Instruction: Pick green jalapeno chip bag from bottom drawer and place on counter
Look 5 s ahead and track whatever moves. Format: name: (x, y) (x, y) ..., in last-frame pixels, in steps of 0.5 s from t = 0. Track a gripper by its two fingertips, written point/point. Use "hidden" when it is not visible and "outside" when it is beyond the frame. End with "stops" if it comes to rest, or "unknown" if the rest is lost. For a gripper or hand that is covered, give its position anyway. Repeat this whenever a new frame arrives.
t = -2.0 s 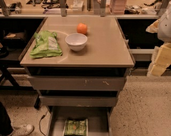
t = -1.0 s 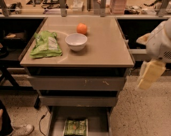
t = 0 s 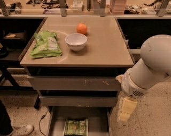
robot gripper: (122, 122)/(116, 78) (106, 132)/(106, 91) (97, 135)/(99, 101) (90, 135)/(93, 108) (86, 135)/(90, 110) (82, 135)/(86, 110) (80, 135)/(84, 110) (80, 135)/(84, 111) (79, 135)/(83, 112) (79, 135)/(82, 114) (79, 135)/(81, 116)

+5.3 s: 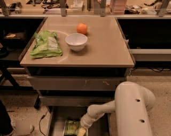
green jalapeno chip bag: (76, 129) (76, 129) (76, 129) (76, 129) (76, 129) (76, 131) (76, 132) (77, 131) (79, 131) (81, 131) (82, 131)
robot gripper: (79, 135)/(81, 118) (78, 135)/(79, 118) (77, 135)/(78, 118) (76, 135)/(77, 119) (75, 135)/(75, 120) (74, 133)/(74, 125) (74, 131)/(75, 126) (75, 129)/(75, 125) (77, 129)/(78, 126) (79, 130)/(80, 126) (80, 130)/(81, 126)

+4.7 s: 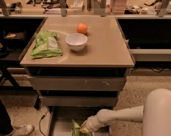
green jalapeno chip bag: (81, 131) (82, 131) (84, 131) (87, 129) (88, 125) (89, 122) (91, 116) (92, 114) (95, 110) (98, 99) (100, 91)
robot gripper: (80, 130)/(81, 127) (80, 130)/(81, 126) (82, 129)/(83, 126) (84, 127)/(85, 124) (85, 124)/(86, 120) (86, 120)/(87, 117) (88, 114)/(89, 110) (89, 112)/(90, 109) (91, 108)/(92, 104) (95, 97)/(96, 93) (96, 90)/(98, 85)

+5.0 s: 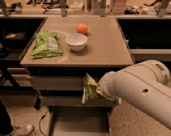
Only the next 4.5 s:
green jalapeno chip bag: (100, 91) (104, 77) (109, 64) (111, 52) (107, 45) (103, 45) (103, 45) (105, 44) (106, 45) (106, 45)
robot gripper: (96, 90)/(98, 85) (101, 75)/(103, 71) (106, 61)/(108, 58) (108, 49)/(110, 46) (105, 41)/(107, 38) (101, 41)/(102, 38) (101, 41)/(103, 38) (100, 46)/(104, 35) (100, 54)/(106, 31) (99, 53)/(105, 29)

